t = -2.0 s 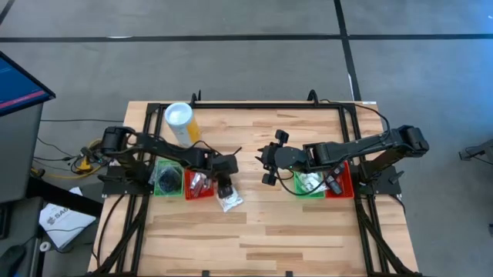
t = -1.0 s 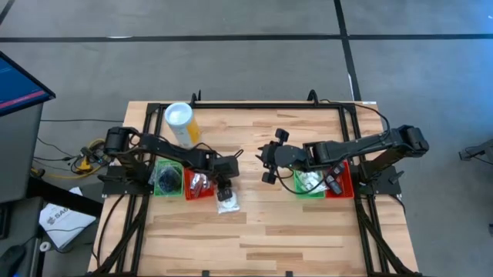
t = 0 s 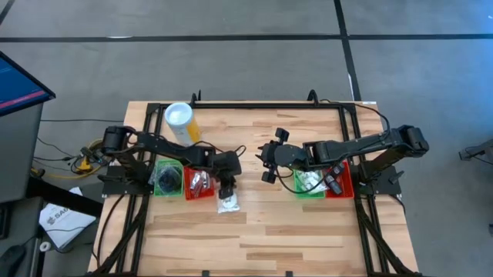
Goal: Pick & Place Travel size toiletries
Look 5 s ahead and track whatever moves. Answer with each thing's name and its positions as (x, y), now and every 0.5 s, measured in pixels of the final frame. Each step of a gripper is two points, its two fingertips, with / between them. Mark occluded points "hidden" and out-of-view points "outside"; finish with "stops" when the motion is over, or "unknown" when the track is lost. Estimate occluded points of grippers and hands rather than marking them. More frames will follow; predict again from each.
small white toiletry packet: (227, 201) (227, 201) (227, 201) (226, 202) (226, 203) (227, 202) (235, 190) (242, 177) (244, 174) stops
robot's left gripper: (236, 183)/(237, 188) (236, 183)/(236, 190) (236, 186)/(236, 192) (237, 189)/(236, 192) (236, 193)/(236, 193) (238, 190)/(238, 190) (238, 177)/(238, 177) (240, 174)/(240, 174) (246, 168)/(246, 168) (244, 173)/(244, 173) (243, 164)/(243, 168)
robot's right gripper: (256, 154)/(257, 149) (256, 154)/(257, 149) (256, 154)/(257, 149) (256, 154)/(257, 149) (256, 154)/(257, 149) (256, 154)/(257, 149) (255, 155)/(257, 150) (254, 169)/(254, 163) (254, 172)/(254, 167) (257, 173)/(258, 168) (262, 172)/(263, 167)

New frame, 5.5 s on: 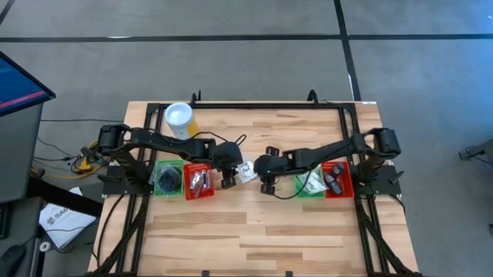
small white toiletry packet: (246, 172) (246, 172) (246, 172) (246, 172) (246, 172) (258, 173) (273, 175) (287, 176) (298, 179) (308, 182) (309, 183)
robot's right gripper: (258, 175)/(259, 170) (259, 178)/(260, 173) (257, 178)/(259, 169) (256, 177)/(257, 171) (257, 175)/(257, 174) (261, 171)/(261, 171) (274, 170)/(274, 170) (294, 173)/(294, 173) (313, 179)/(313, 179) (323, 184)/(323, 184) (321, 181)/(321, 181)

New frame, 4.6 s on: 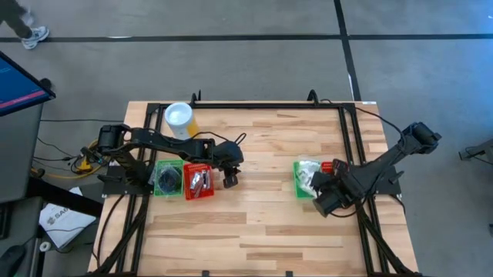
robot's left gripper: (240, 167)/(241, 172) (240, 167)/(241, 171) (241, 166)/(242, 171) (241, 166)/(242, 171) (241, 166)/(242, 171) (242, 166)/(243, 171) (244, 165)/(245, 170) (227, 154)/(227, 159) (220, 150)/(221, 155) (220, 148)/(221, 153) (205, 150)/(206, 155)
robot's right gripper: (323, 183)/(323, 183) (319, 181)/(319, 181) (315, 179)/(316, 178) (314, 178)/(318, 170) (311, 174)/(316, 164) (321, 171)/(327, 162) (317, 158)/(323, 151) (321, 146)/(325, 141) (321, 143)/(325, 138) (306, 138)/(309, 132) (315, 140)/(317, 135)

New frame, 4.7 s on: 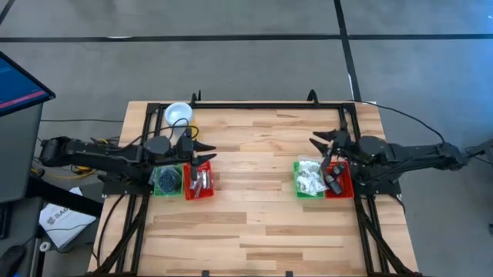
robot's left gripper: (217, 147)/(218, 153) (201, 152)/(201, 158) (201, 155)/(201, 161) (200, 156)/(200, 161) (201, 157)/(201, 162) (201, 157)/(201, 162) (201, 157)/(201, 162) (199, 155)/(199, 161) (190, 150)/(190, 156) stops
robot's right gripper: (309, 138)/(311, 133) (314, 143)/(317, 138) (313, 146)/(316, 142) (311, 149)/(314, 144) (311, 148)/(314, 144) (311, 148)/(314, 144) (311, 148)/(314, 144) (313, 146)/(316, 142) (315, 143)/(318, 139) stops

